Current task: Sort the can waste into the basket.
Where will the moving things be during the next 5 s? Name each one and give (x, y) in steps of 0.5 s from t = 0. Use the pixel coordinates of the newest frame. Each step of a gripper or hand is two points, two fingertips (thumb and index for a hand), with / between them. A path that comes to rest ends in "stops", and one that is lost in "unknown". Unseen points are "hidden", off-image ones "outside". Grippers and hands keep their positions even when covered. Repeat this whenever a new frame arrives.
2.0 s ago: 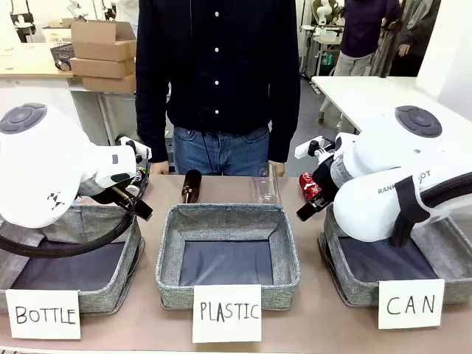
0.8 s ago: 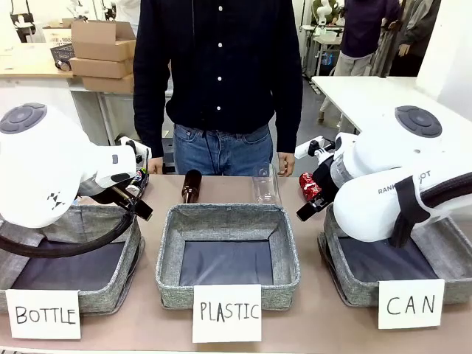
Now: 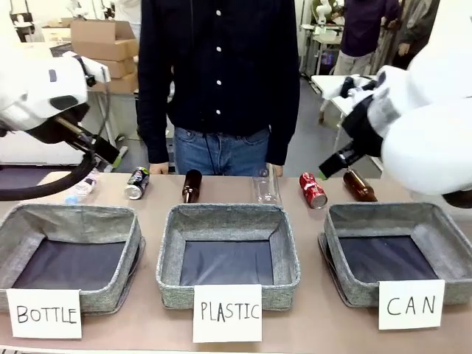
small plastic bottle with blue cap: (82, 185) (82, 185) (82, 185) (82, 185) (134, 109) (186, 32) hidden (240, 33) (225, 192) (217, 258) (215, 259)
hand on the left: (167, 174)/(160, 180) (146, 163)/(135, 170) (125, 151)/(111, 161) (104, 140)/(86, 151) (144, 84)/(130, 88) (183, 28)/(174, 25) outside (219, 33)/(235, 53) (214, 136)/(212, 154) (190, 176)/(183, 187) (170, 176)/(163, 182)
hand on the right: (268, 175)/(275, 179) (267, 175)/(274, 179) (266, 175)/(273, 179) (265, 175)/(272, 179) (265, 174)/(272, 179) (265, 174)/(272, 179) (267, 175)/(274, 179) (269, 174)/(276, 178) (276, 175)/(282, 178) (266, 175)/(272, 179) (256, 173)/(262, 179)
robot's left gripper: (116, 164)/(83, 147) (135, 188)/(115, 175) (73, 156)/(87, 172) (72, 136)/(82, 162) (63, 136)/(77, 163) stops
robot's right gripper: (350, 159)/(321, 175) (358, 166)/(328, 170) (394, 153)/(390, 123) (392, 158)/(390, 124) (397, 156)/(396, 122) (382, 164)/(367, 139) (351, 180)/(321, 175) (349, 184)/(319, 179) (330, 191)/(304, 189) (321, 192)/(300, 191) (310, 195)/(309, 195)

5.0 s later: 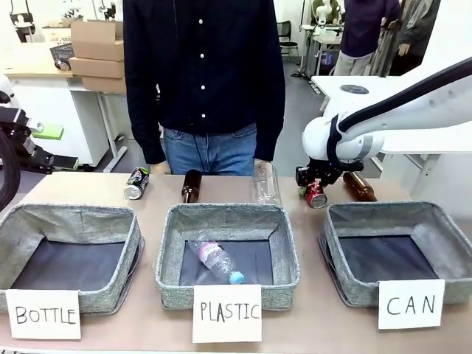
brown glass bottle: (191, 187) (191, 187) (191, 187) hidden hidden hidden hidden (102, 214) (81, 260) (77, 258) (77, 258)
crushed red can: (313, 190) (313, 190) (320, 178) (339, 207) (358, 236) (371, 259) (369, 259) stops
hand on the left: (170, 176)/(163, 182) (170, 176)/(164, 183) (191, 169)/(184, 176) outside outside outside outside (114, 209)/(84, 227) (94, 243)/(68, 271) (196, 164)/(192, 173) (171, 176)/(164, 182)
hand on the right: (256, 173)/(262, 179) (257, 174)/(263, 179) (262, 176)/(268, 181) (265, 176)/(272, 181) (269, 176)/(275, 181) (271, 176)/(277, 181) (271, 177)/(277, 182) (271, 176)/(278, 180) (268, 173)/(274, 178) (257, 176)/(263, 181) (252, 174)/(258, 180)
robot's left gripper: (63, 136)/(78, 162) (63, 136)/(78, 162) (63, 136)/(78, 162) (63, 136)/(78, 162) (63, 136)/(77, 162) (63, 136)/(77, 162) (63, 136)/(77, 162) (63, 136)/(77, 162) (63, 136)/(77, 162) (63, 136)/(77, 162) (126, 125)/(110, 142)
robot's right gripper: (310, 195)/(309, 195) (315, 194)/(303, 195) (321, 183)/(309, 183) (378, 205)/(371, 205) (402, 215)/(393, 215) (402, 213)/(390, 213) (388, 186)/(382, 171) (388, 151)/(400, 119) (387, 160)/(394, 131) stops

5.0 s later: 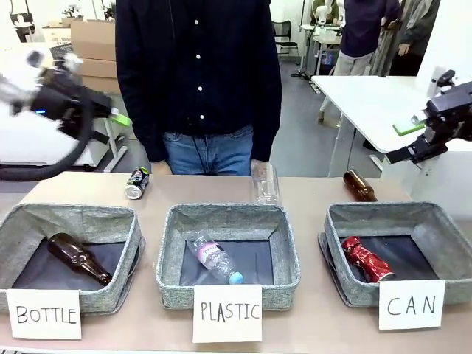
small plastic bottle with blue cap: (213, 259) (213, 259) (213, 259) (213, 259) (213, 259) (210, 258) (204, 257) (198, 256) (192, 260) stops
black Pepsi can: (136, 183) (136, 183) (136, 183) (136, 183) (136, 183) (137, 182) (137, 180) (137, 178) (115, 125) (86, 169) (97, 148)
large clear plastic bottle: (266, 189) (266, 189) (266, 189) (258, 161) hidden hidden hidden (237, 259) (235, 254) stops
hand on the left: (171, 176)/(164, 182) (173, 176)/(167, 182) (178, 176)/(172, 182) (182, 175)/(176, 181) (184, 175)/(177, 181) (183, 174)/(177, 180) (183, 174)/(177, 180) (183, 173)/(177, 179) (178, 176)/(172, 182) (173, 176)/(166, 184) (167, 177)/(160, 184)
hand on the right: (252, 174)/(258, 180) (252, 171)/(265, 181) (254, 166)/(279, 183) (244, 145)/(275, 164) outside outside outside (241, 232)/(250, 255) (250, 132)/(246, 142) (257, 174)/(263, 178) (251, 176)/(258, 181)
robot's left gripper: (126, 125)/(110, 142) (140, 136)/(117, 144) (140, 136)/(117, 144) (140, 144)/(115, 149) (153, 179)/(127, 181) (151, 191)/(135, 191) (150, 190)/(136, 191) (146, 186)/(133, 187) (129, 134)/(116, 137) (99, 183)/(94, 181) (113, 156)/(106, 157)

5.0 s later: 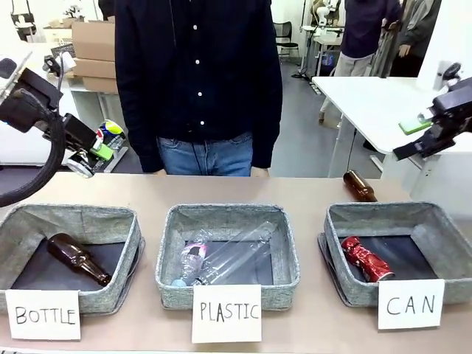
black Pepsi can: (97, 148) (296, 170) (359, 184) (370, 204) (371, 233) (359, 250) stops
crushed red can: (367, 260) (367, 260) (367, 260) (367, 260) (371, 260) (379, 259) stops
hand on the left: (167, 177)/(160, 184) (167, 177)/(160, 184) (179, 177)/(172, 183) (187, 176)/(179, 183) (187, 176)/(179, 183) (185, 176)/(178, 183) (183, 176)/(177, 182) (184, 175)/(177, 181) (192, 174)/(185, 178) outside outside
hand on the right: (251, 176)/(258, 181) (251, 176)/(258, 181) outside (350, 197)/(368, 190) outside outside outside outside outside outside (240, 68)/(233, 83)
robot's left gripper: (113, 156)/(106, 157) (293, 194)/(287, 183) (371, 210)/(362, 193) (386, 223)/(376, 209) (402, 237)/(381, 210) (401, 236)/(379, 207) (354, 242)/(332, 218) (245, 210)/(225, 203) (136, 135)/(132, 161) (123, 133)/(123, 161) (126, 128)/(124, 157)
robot's right gripper: (396, 155)/(402, 128) outside outside outside outside outside outside (442, 145)/(434, 129) (353, 147)/(351, 117) (344, 144)/(343, 108) (344, 144)/(343, 108)

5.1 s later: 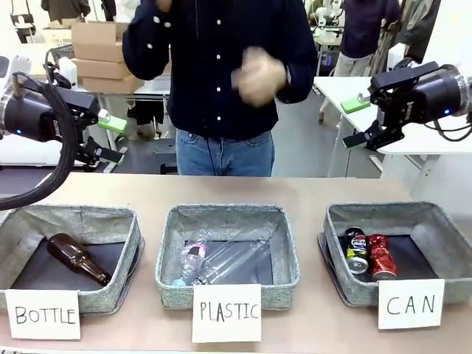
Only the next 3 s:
brown glass bottle: (77, 258) (77, 258) (72, 260) (60, 266) (52, 269) (60, 264) (55, 266)
brown glass bottle: hidden (97, 234) (95, 245) (94, 253) (92, 260) stops
hand on the left: outside (111, 229)/(77, 246) (123, 223)/(94, 235) (153, 193)/(137, 202) (176, 170)/(170, 176) (169, 176)/(162, 183) (170, 176)/(164, 183)
hand on the right: (240, 68)/(233, 83) (260, 144)/(262, 151) (266, 174)/(272, 178) (262, 175)/(268, 179) (259, 175)/(265, 180) stops

